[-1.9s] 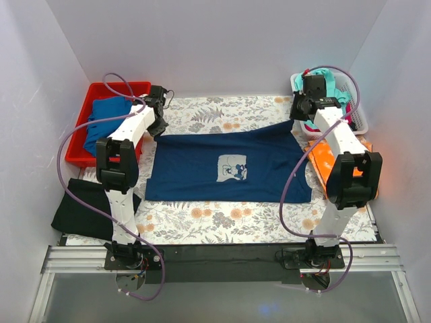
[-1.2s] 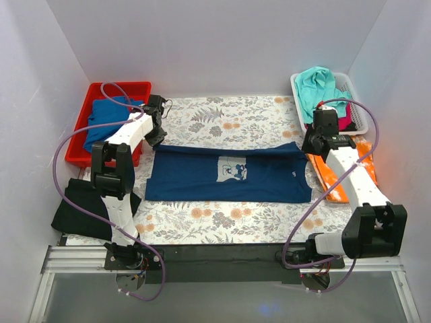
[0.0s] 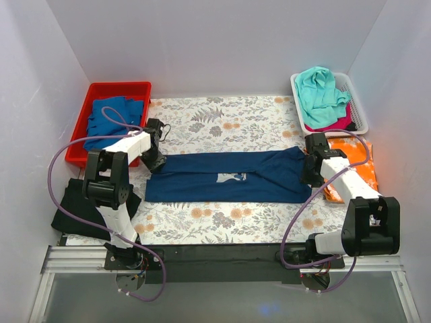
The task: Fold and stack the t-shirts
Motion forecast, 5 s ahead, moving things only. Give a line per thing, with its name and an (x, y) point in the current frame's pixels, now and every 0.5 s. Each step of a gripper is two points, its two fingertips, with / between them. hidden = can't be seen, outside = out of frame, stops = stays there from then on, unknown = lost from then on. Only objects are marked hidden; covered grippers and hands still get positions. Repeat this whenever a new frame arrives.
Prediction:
navy blue t-shirt: (228, 177) (228, 177) (228, 177) (228, 177) (228, 177) (228, 178) (228, 178) (226, 174) (220, 163) (210, 153) (210, 153)
robot's left gripper: (155, 173)/(158, 171) (152, 171)/(160, 166) (153, 165)/(160, 160) (153, 165)/(161, 160) (153, 165)/(161, 160) (153, 165)/(161, 159) (154, 167)/(162, 162) (157, 162)/(164, 158) (157, 156)/(165, 152) (168, 153)/(176, 149) (171, 147)/(179, 143)
robot's right gripper: (306, 184)/(312, 186) (299, 176)/(306, 178) (283, 161)/(287, 162) (276, 161)/(282, 162) (274, 165)/(274, 165) (275, 182)/(275, 182) (267, 194)/(278, 194) (277, 182)/(287, 183) (271, 156)/(278, 157) (247, 122)/(254, 122) (219, 119)/(227, 116)

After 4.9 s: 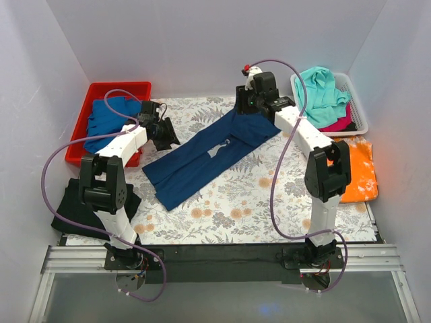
navy blue t-shirt: (210, 153) (210, 153) (210, 153) (226, 168) (230, 172) (230, 171) (213, 161) (205, 158) (206, 161) stops
robot's left gripper: (171, 147)/(179, 143) (167, 146)/(175, 141) (161, 153)/(168, 147) (170, 145)/(177, 140) (225, 142)/(233, 141) (235, 146)/(243, 145) (200, 138)/(207, 133) (194, 142)/(201, 138) (192, 124)/(200, 120) (174, 155)/(183, 151) (176, 198)/(185, 193)
robot's right gripper: (233, 109)/(242, 107) (189, 166)/(196, 161) (184, 184)/(190, 179) (218, 204)/(223, 199) (235, 157)/(246, 151) (261, 146)/(272, 145) (257, 158)/(267, 157) (247, 165)/(255, 163) (229, 188)/(235, 184) (244, 210)/(248, 208) (236, 202)/(243, 199)

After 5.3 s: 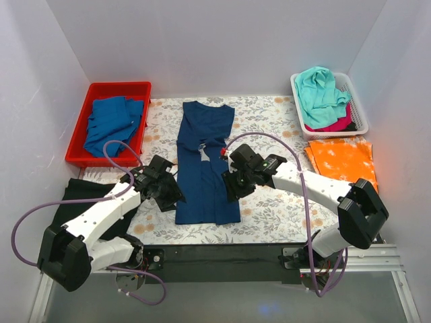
navy blue t-shirt: (206, 164) (206, 165) (209, 169) (209, 170) (209, 170) (209, 170) (210, 170) (211, 172) (212, 169) (210, 155) (211, 150)
robot's left gripper: (177, 207)/(185, 201) (187, 210)/(195, 204) (181, 229)/(190, 223) (177, 226)/(187, 220) (175, 233)/(184, 228) (177, 234)/(185, 228) (181, 233)/(184, 231) (181, 231)/(183, 231) (184, 215)/(185, 214) (187, 183)/(188, 182) (182, 159)/(183, 158)
robot's right gripper: (228, 201)/(235, 197) (226, 218)/(231, 216) (233, 226)/(238, 224) (240, 224)/(247, 221) (244, 227)/(253, 223) (238, 226)/(246, 222) (240, 227)/(243, 226) (248, 232)/(248, 232) (246, 221)/(246, 221) (239, 176)/(239, 176) (236, 155)/(236, 155)

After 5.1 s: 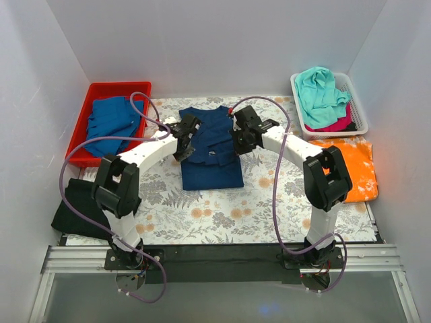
navy blue t-shirt: (211, 149) (209, 145) (209, 145) (209, 147) (209, 156) (207, 163) (205, 168) (205, 167) (204, 166) stops
robot's left gripper: (182, 157)/(183, 157) (182, 145)/(185, 143) (181, 144)/(190, 139) (188, 181)/(196, 178) (188, 193)/(196, 189) (181, 205)/(188, 201) (192, 187)/(200, 184) (191, 188)/(198, 185) (186, 181)/(193, 177) (184, 161)/(191, 158) (176, 151)/(185, 147)
robot's right gripper: (236, 154)/(236, 154) (237, 148)/(240, 148) (232, 145)/(239, 144) (231, 180)/(236, 178) (237, 189)/(241, 188) (245, 196)/(249, 195) (230, 180)/(234, 179) (229, 183)/(233, 182) (226, 172)/(230, 170) (225, 147)/(229, 145) (232, 151)/(238, 149)

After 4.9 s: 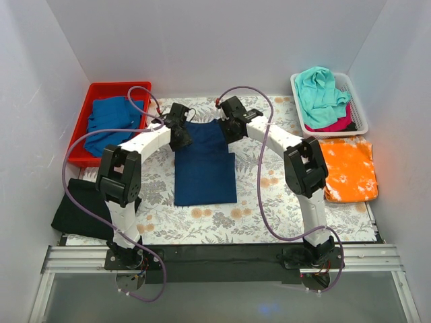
navy blue t-shirt: (204, 164) (204, 164) (204, 164) (204, 164) (204, 164) (204, 165) (205, 169) (203, 175) (202, 178) (200, 169) (199, 163)
robot's left gripper: (180, 148)/(187, 145) (170, 170)/(186, 163) (172, 206)/(183, 199) (175, 203)/(182, 198) (177, 203)/(182, 200) (181, 204)/(182, 203) (179, 205)/(180, 204) (174, 209)/(175, 207) (171, 212)/(172, 211) (168, 184)/(169, 183) (169, 160)/(170, 159)
robot's right gripper: (227, 142)/(230, 141) (237, 169)/(249, 165) (237, 193)/(247, 190) (234, 197)/(243, 195) (230, 197)/(237, 196) (232, 201)/(232, 201) (239, 203)/(239, 203) (240, 202)/(240, 202) (242, 206)/(242, 206) (236, 182)/(236, 182) (227, 152)/(227, 152)

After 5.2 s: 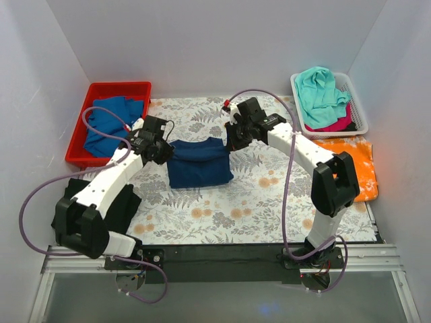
navy blue t-shirt: (199, 163) (199, 160) (194, 155) (189, 151) (188, 150) (189, 152) (193, 156) (202, 165) (209, 170) stops
robot's left gripper: (169, 155)/(171, 154) (170, 146)/(171, 145) (167, 137)/(168, 136) (158, 136)/(170, 123) (171, 148)/(184, 136) (168, 168)/(180, 155) (165, 181)/(176, 169) (161, 193)/(172, 181) (161, 185)/(174, 173) (163, 173)/(179, 161) (157, 169)/(173, 155)
robot's right gripper: (227, 150)/(227, 150) (222, 138)/(222, 138) (219, 129)/(226, 128) (220, 127)/(227, 125) (207, 144)/(213, 142) (204, 161)/(208, 160) (215, 169)/(218, 168) (229, 180)/(232, 180) (235, 174)/(241, 172) (234, 171)/(250, 169) (230, 176)/(243, 176)

